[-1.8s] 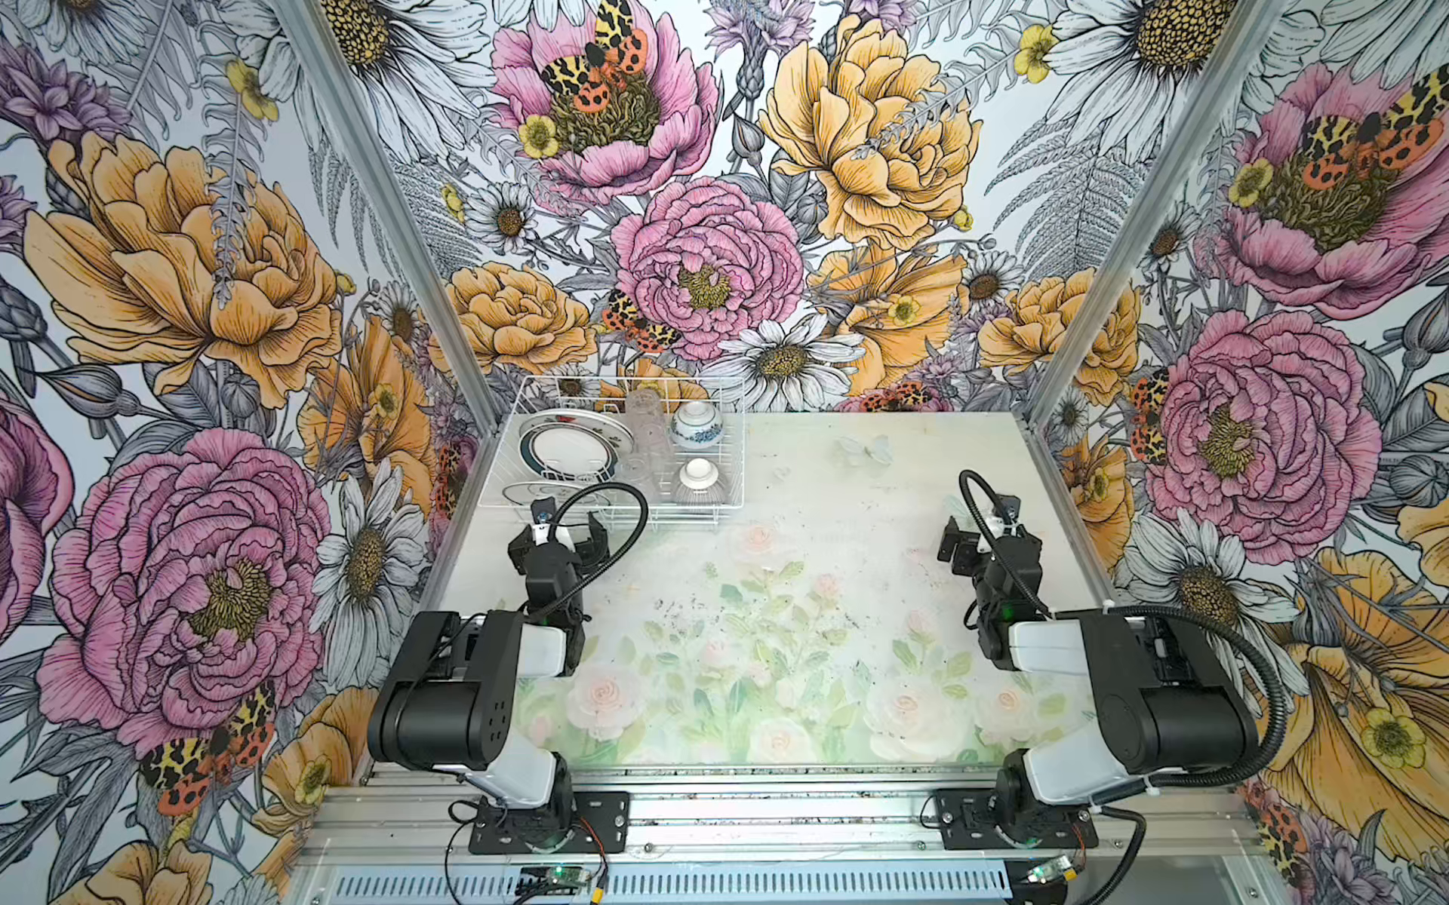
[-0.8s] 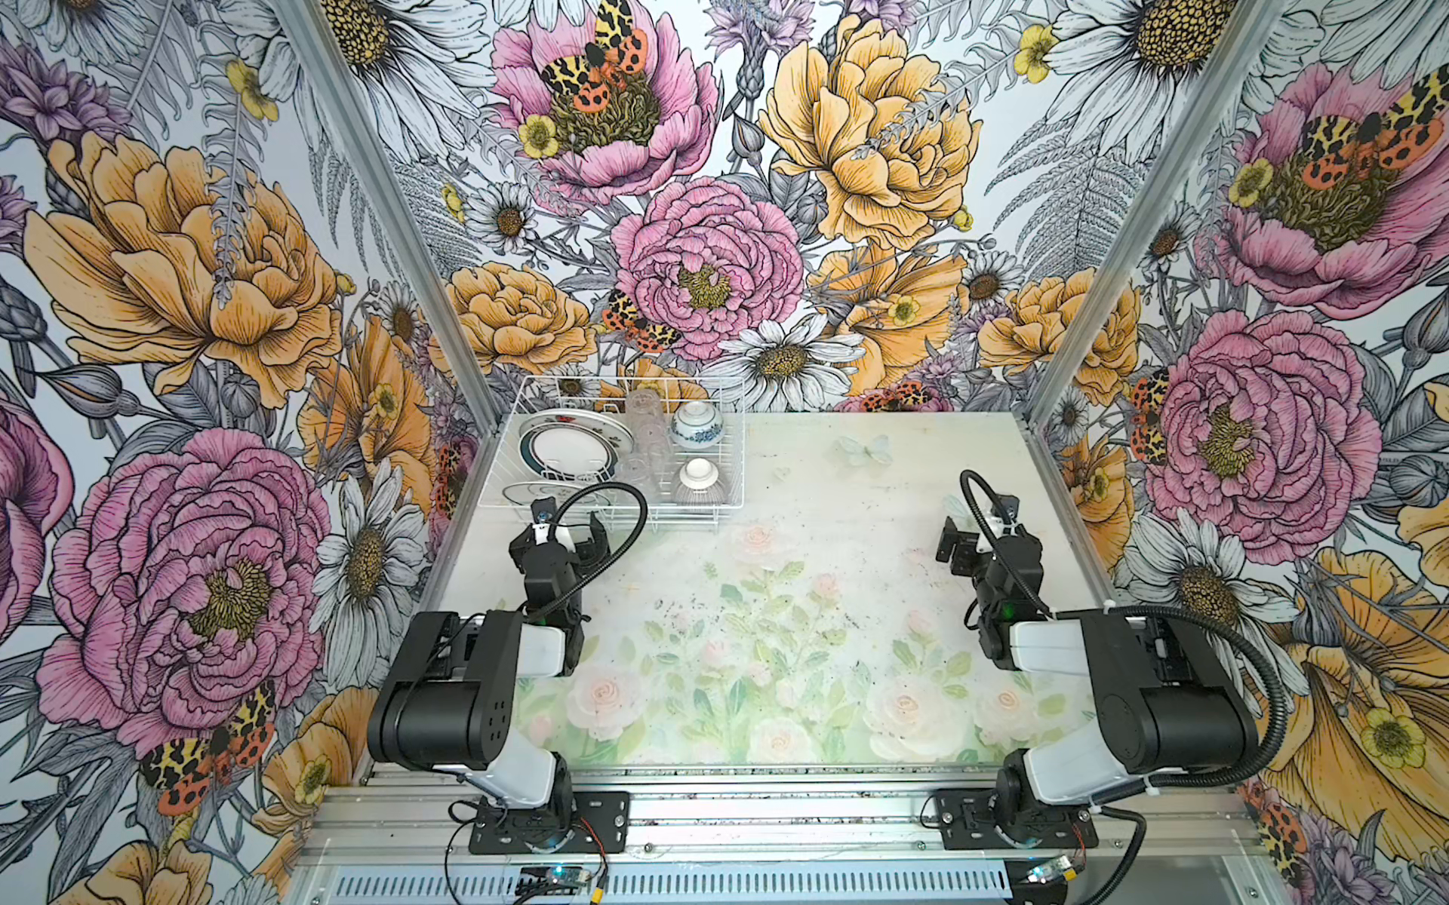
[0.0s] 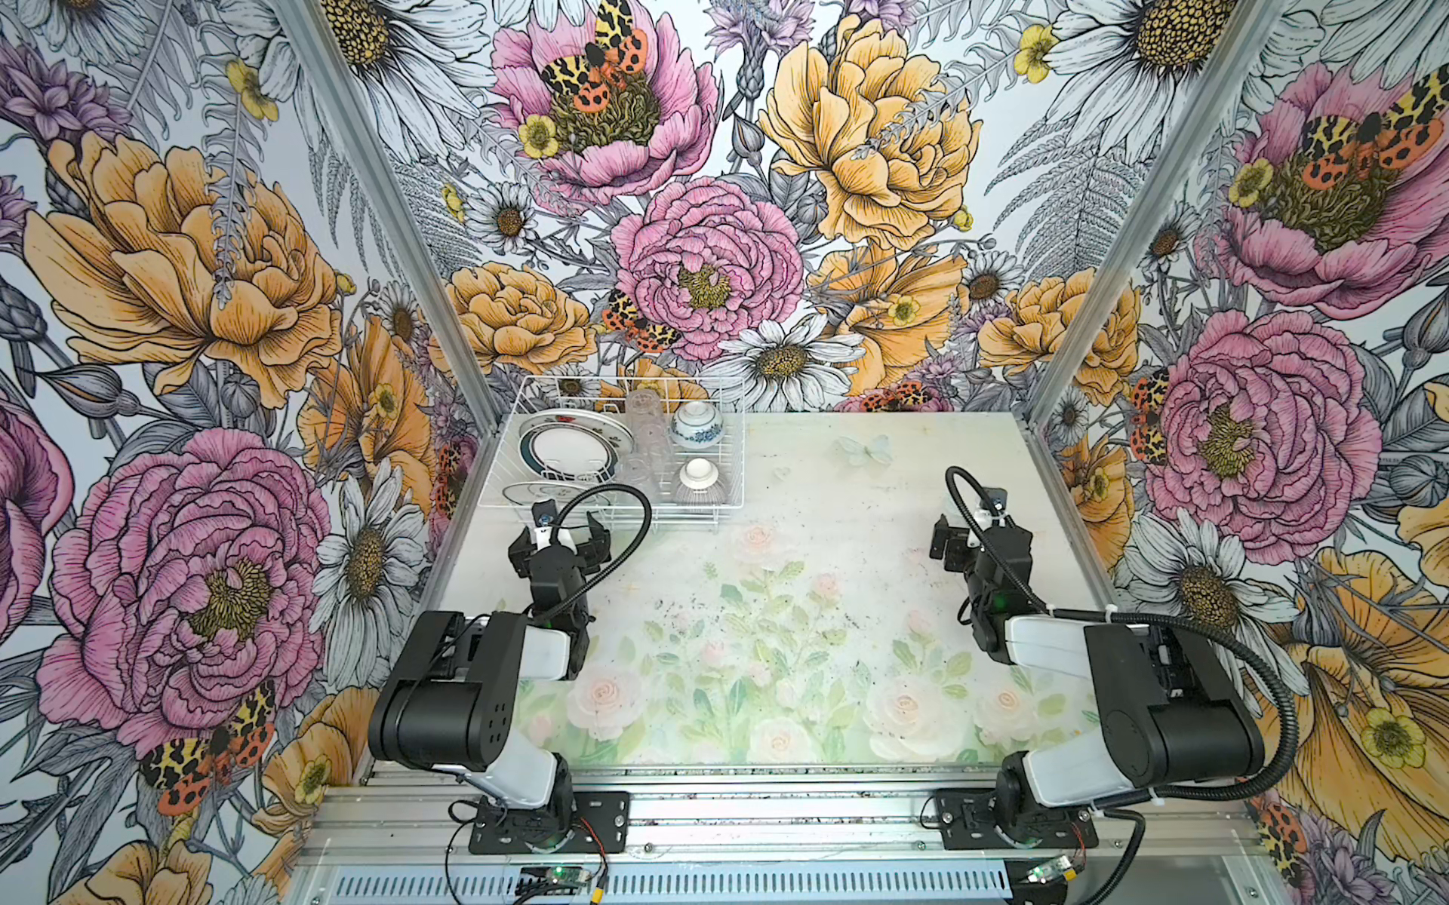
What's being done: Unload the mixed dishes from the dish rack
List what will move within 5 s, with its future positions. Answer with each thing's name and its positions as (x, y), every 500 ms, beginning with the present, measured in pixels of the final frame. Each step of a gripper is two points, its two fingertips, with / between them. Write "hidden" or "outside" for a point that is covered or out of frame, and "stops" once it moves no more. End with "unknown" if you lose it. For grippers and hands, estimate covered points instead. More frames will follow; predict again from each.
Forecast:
white wire dish rack: (623, 455) (623, 455) (623, 455) (623, 455) (623, 455) (623, 455) (637, 458) (684, 469) (711, 475) stops
white plate with thin dark rings: (552, 491) (552, 491) (552, 491) (552, 491) (552, 491) (552, 491) (570, 496) (621, 510) (650, 516) stops
plate with green and red rim: (568, 450) (568, 450) (568, 450) (568, 450) (568, 450) (568, 450) (584, 459) (633, 477) (660, 482) stops
white plate with red fruit pattern: (582, 434) (582, 434) (582, 434) (582, 434) (582, 434) (582, 434) (595, 439) (641, 450) (667, 455) stops
blue and white bowl: (697, 423) (697, 423) (697, 423) (697, 423) (697, 423) (697, 423) (713, 428) (761, 441) (787, 448) stops
pale pink ribbed bowl: (697, 477) (697, 477) (697, 477) (697, 477) hidden (697, 477) (713, 483) (761, 498) (788, 506) stops
clear drinking glasses: (648, 443) (648, 443) (648, 443) (648, 443) (648, 443) (648, 443) (663, 448) (710, 460) (735, 467) stops
left gripper: (528, 527)/(591, 514) (518, 524)/(584, 507) (522, 522)/(590, 502) (596, 496)/(657, 487) (703, 469)/(745, 474) (734, 483)/(761, 487) (759, 488)/(770, 491) (809, 503)/(821, 507) (814, 475)/(836, 482) (696, 446)/(729, 463) (612, 455)/(651, 475)
right gripper: (940, 518)/(1005, 518) (925, 495)/(992, 495) (872, 487)/(933, 484) (811, 501)/(863, 494) (843, 519)/(893, 517) (878, 536)/(926, 541) (894, 538)/(940, 548) (912, 537)/(955, 552) (892, 526)/(925, 545) (845, 507)/(866, 529) (825, 500)/(841, 521)

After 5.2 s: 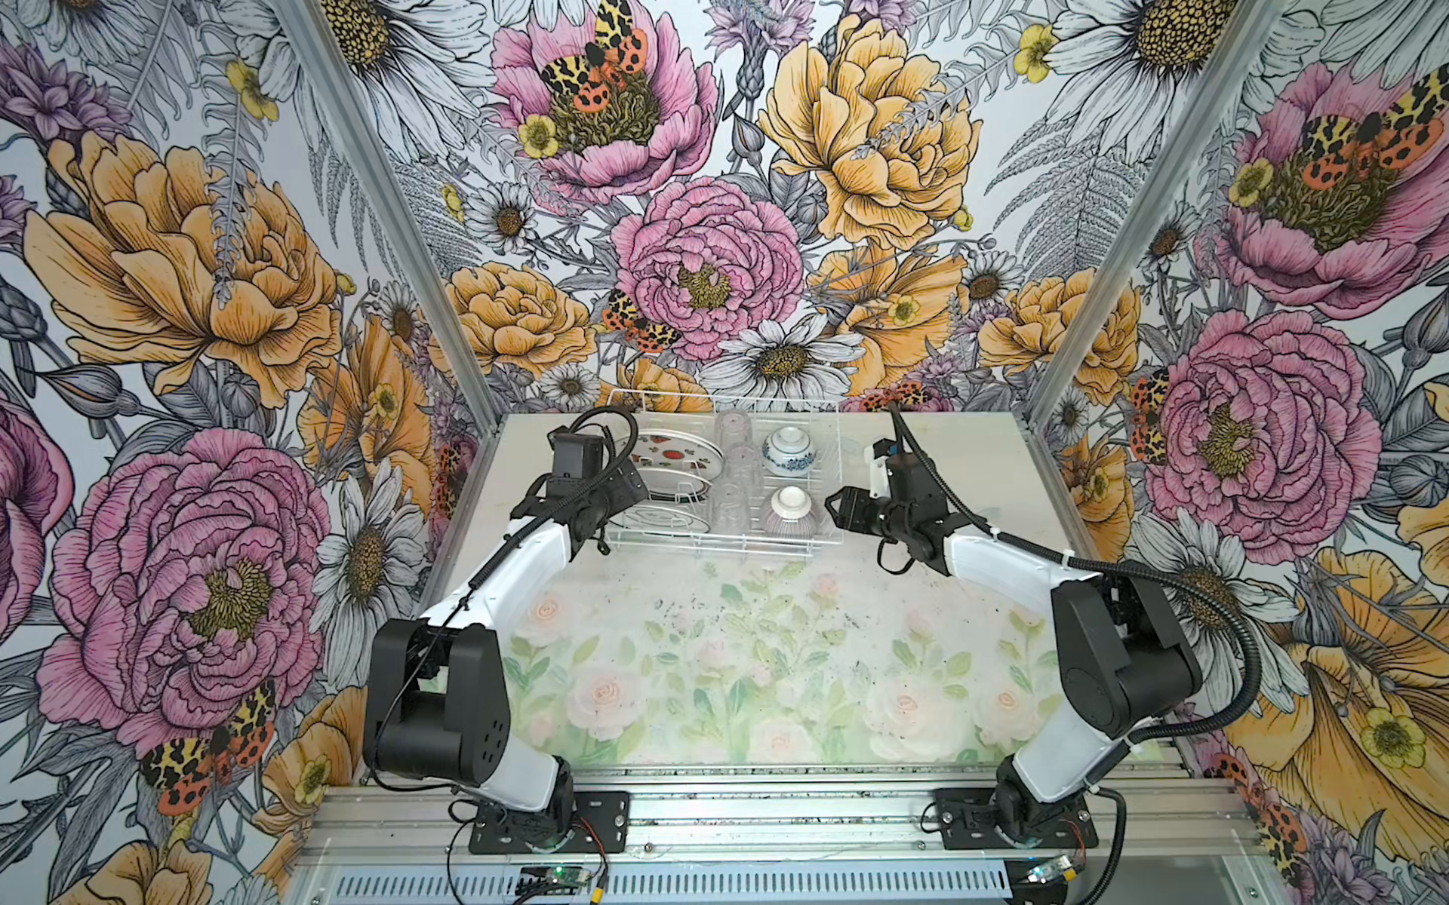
white wire dish rack: (718, 477) (718, 477) (718, 477) (726, 477) (738, 484) (749, 500) (761, 518) (768, 532) (774, 550) stops
white plate with thin dark rings: (657, 518) (657, 518) (657, 518) (671, 521) (690, 535) (704, 554) (713, 577) (716, 595) (720, 613) (729, 615) (738, 617)
plate with green and red rim: (661, 484) (661, 484) (661, 484) (671, 486) (687, 499) (702, 520) (711, 538) (716, 554) (718, 572) stops
white plate with red fruit pattern: (670, 455) (670, 455) (670, 455) (677, 458) (689, 469) (702, 486) (711, 502) (713, 516) (718, 534) stops
blue and white bowl: (788, 448) (788, 448) (788, 448) (793, 446) (802, 451) (815, 464) (826, 480) (833, 493) (838, 507) stops
pale pink ribbed bowl: (790, 507) (790, 507) (790, 507) (800, 504) (815, 509) (833, 527) (844, 548) (849, 568) (856, 584) stops
clear drinking glasses: (736, 468) (736, 468) (736, 468) (744, 468) (758, 475) (772, 491) (781, 509) (786, 527) (790, 543) stops
left gripper: (602, 464)/(643, 482) (580, 480)/(616, 493) (586, 486)/(598, 491) (599, 495)/(611, 499) (618, 516)/(630, 520) (636, 550)/(648, 554) (641, 575)/(652, 579) (643, 600)/(654, 604) (645, 622)/(657, 627) (654, 624)/(669, 629) (665, 623)/(681, 630)
right gripper: (826, 500)/(840, 520) (824, 507)/(833, 518) (824, 507)/(831, 514) (837, 500)/(844, 509) (860, 506)/(866, 516) (881, 527)/(885, 538) (894, 550)/(899, 561) (901, 572)/(906, 584) (910, 591)/(915, 602) (903, 584)/(908, 598) (886, 572)/(891, 587)

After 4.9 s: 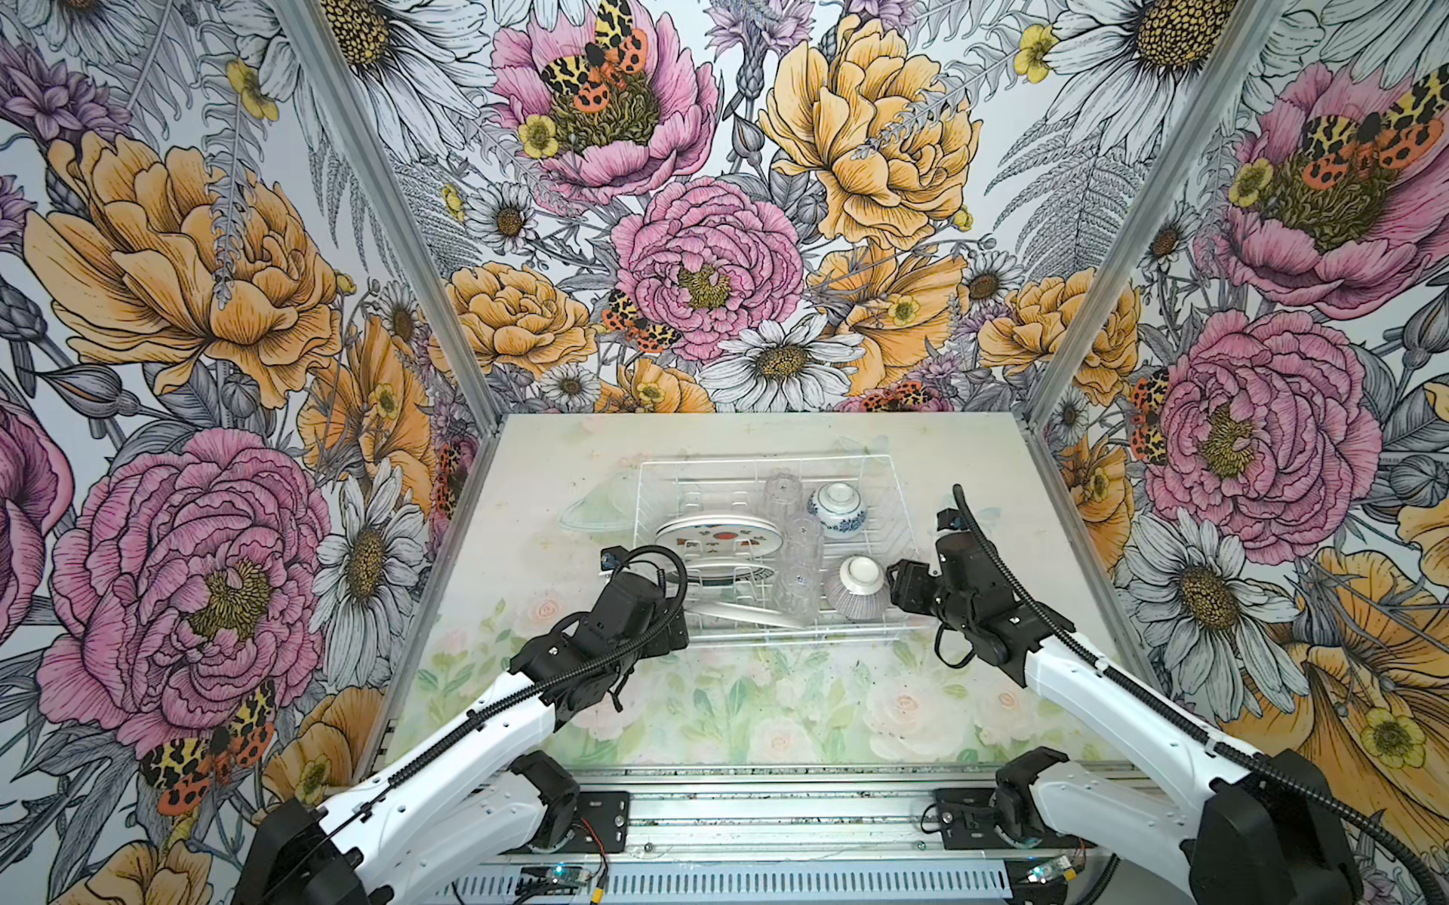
left gripper: (666, 622)/(681, 629) (663, 627)/(679, 633) (661, 629)/(675, 638) (666, 624)/(677, 643) (650, 602)/(677, 606) (652, 595)/(695, 609) (693, 629)/(729, 647) (711, 622)/(740, 643) (718, 628)/(737, 643) (727, 620)/(743, 630) (731, 596)/(745, 603)
right gripper: (890, 570)/(894, 586) (872, 579)/(878, 593) (867, 554)/(883, 595) (865, 552)/(883, 595) (858, 548)/(881, 591) (854, 552)/(878, 593) (847, 545)/(878, 586) stops

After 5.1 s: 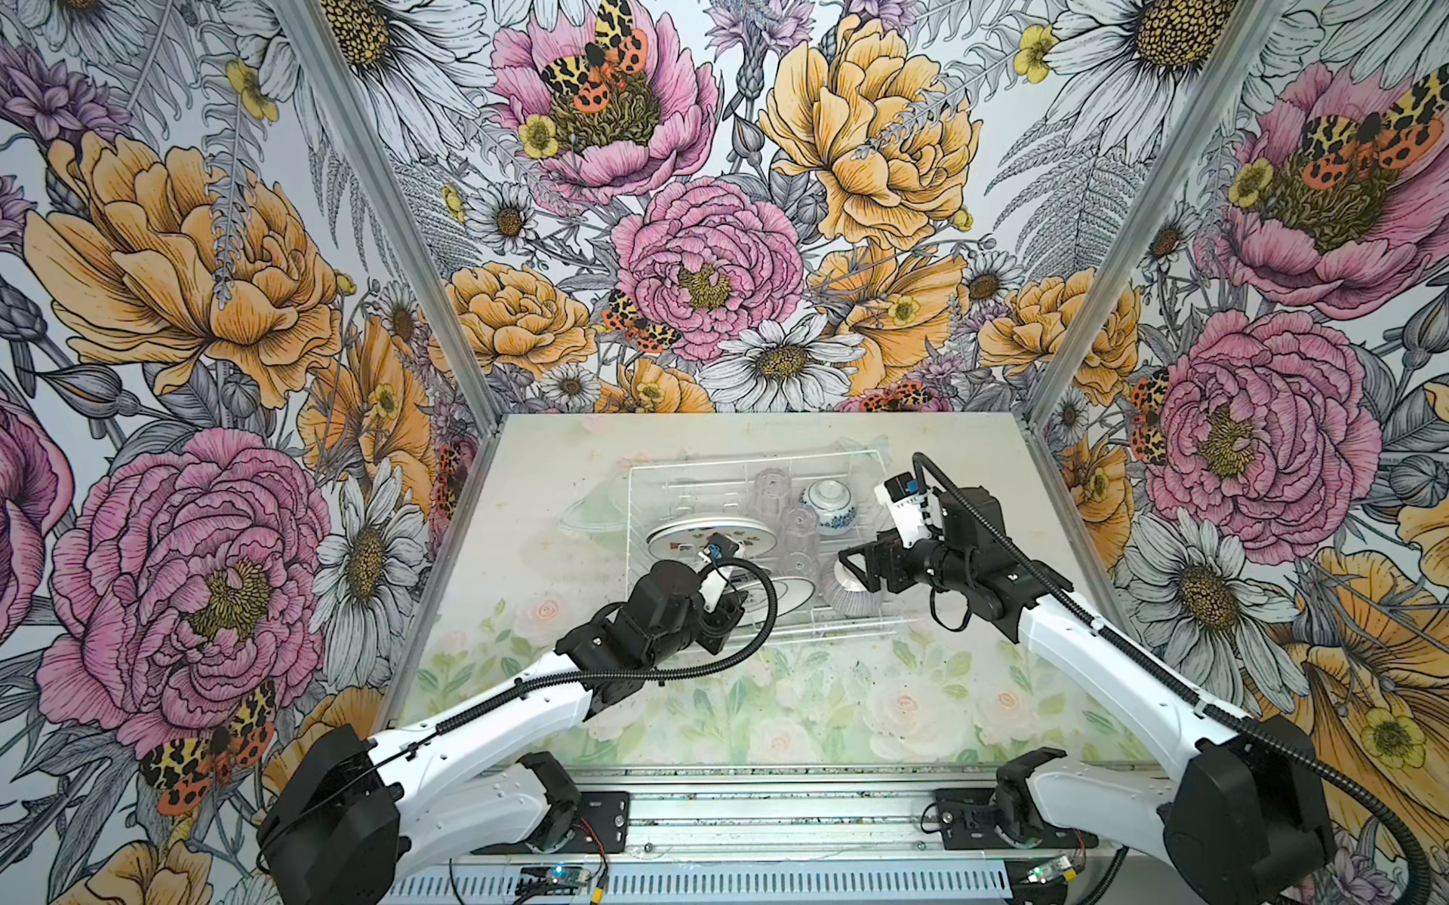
white plate with thin dark rings: (754, 597) (758, 580) (762, 562) (754, 527) (758, 505) (777, 491) (779, 480) (774, 475) (839, 475) (909, 475) (978, 475)
left gripper: (731, 591)/(745, 597) (730, 572)/(744, 576) (729, 553)/(743, 554) (713, 520)/(722, 523) (717, 498)/(726, 502) (738, 484)/(743, 491) (740, 475)/(745, 482) (745, 471)/(747, 477) (737, 474)/(752, 486) (728, 478)/(755, 493) (720, 482)/(758, 500)
right gripper: (838, 554)/(872, 588) (839, 544)/(872, 579) (840, 534)/(872, 570) (835, 529)/(869, 566) (824, 505)/(860, 545) (813, 489)/(849, 529) (815, 473)/(822, 486) (811, 466)/(815, 475) (873, 474)/(876, 485) (939, 482)/(940, 496) (1005, 491)/(1005, 507)

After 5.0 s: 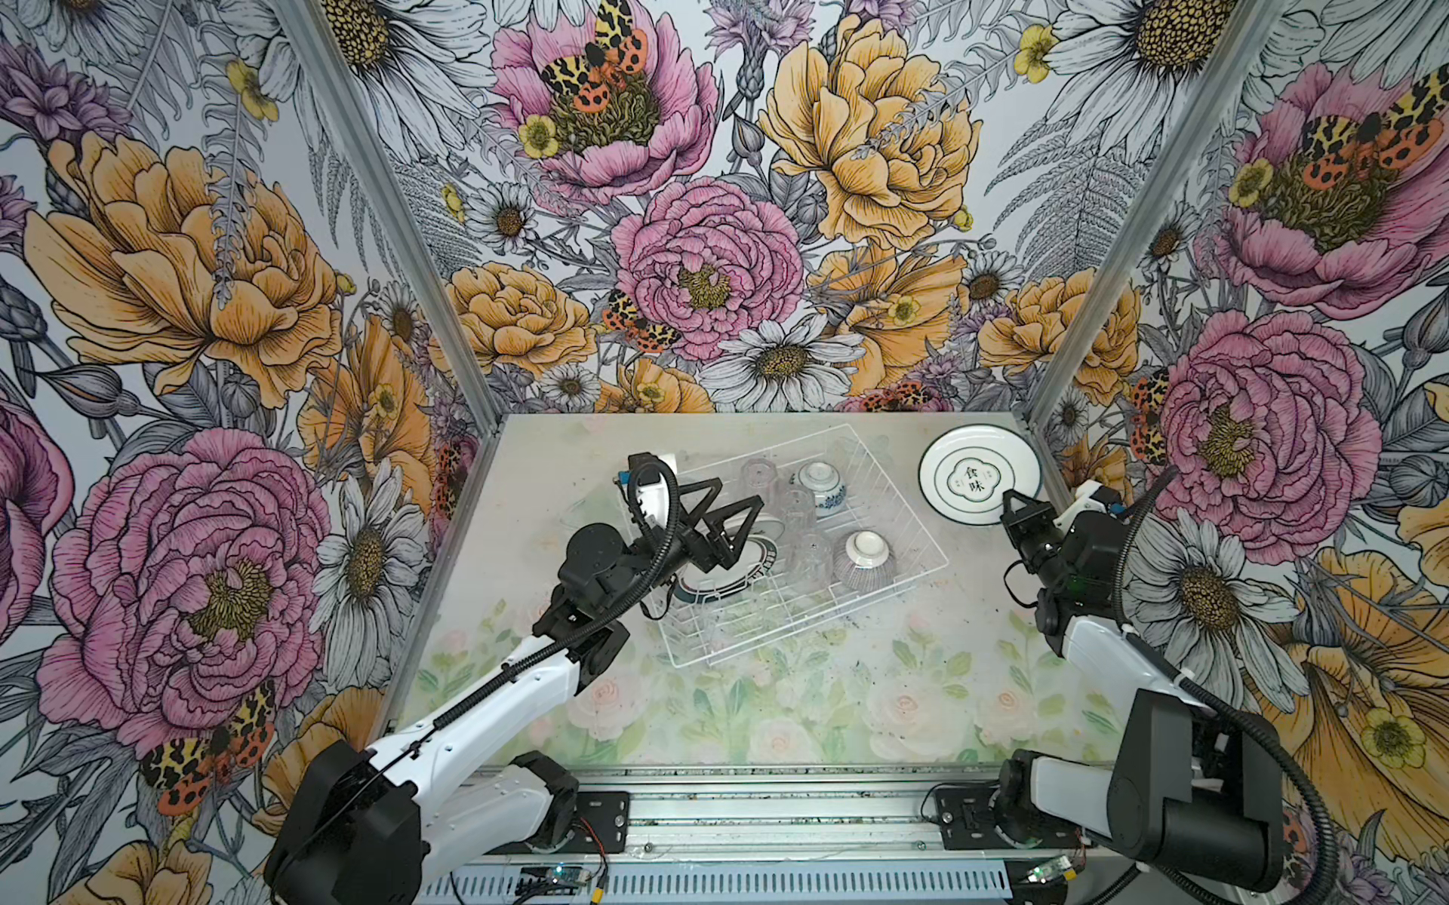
white plate with thin dark rings: (978, 475) (978, 516) (965, 529) stops
left gripper: (720, 482)/(758, 500) (720, 484)/(758, 502) (718, 488)/(758, 504) (718, 493)/(761, 509) (713, 511)/(704, 543) (697, 516)/(691, 548) (699, 531)/(690, 565) (707, 548)/(693, 582) (713, 551)/(698, 588) stops
right gripper: (1005, 491)/(1005, 507) (1001, 534)/(1003, 545) (986, 526)/(992, 543) (985, 525)/(996, 554) (976, 529)/(985, 561) (953, 489)/(951, 529) (882, 473)/(900, 520) (832, 477)/(858, 523) (817, 456)/(849, 504) stops

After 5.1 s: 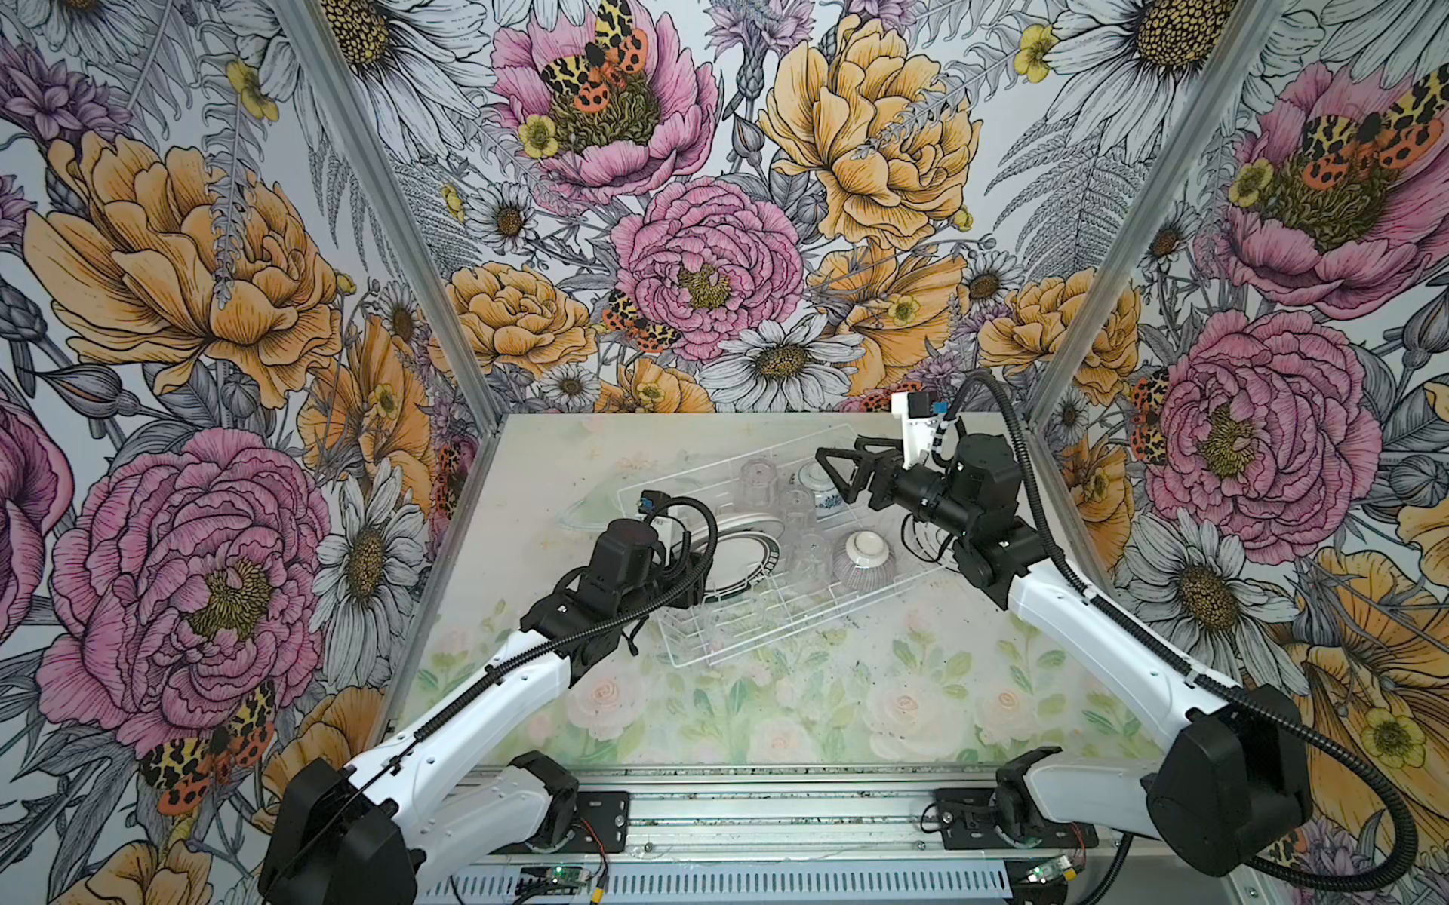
plate with green and red rim: (724, 568) (724, 568) (727, 566) (727, 566) (730, 567) (733, 564) (735, 554) (737, 542) (740, 530) (744, 489) (761, 462)
left gripper: (706, 557)/(700, 591) (702, 543)/(695, 577) (716, 550)/(704, 586) (716, 555)/(704, 590) (711, 563)/(701, 595) (709, 567)/(702, 588) (706, 561)/(704, 575) (702, 553)/(703, 565) (698, 545)/(702, 554) (700, 507)/(706, 515) (718, 480)/(724, 486)

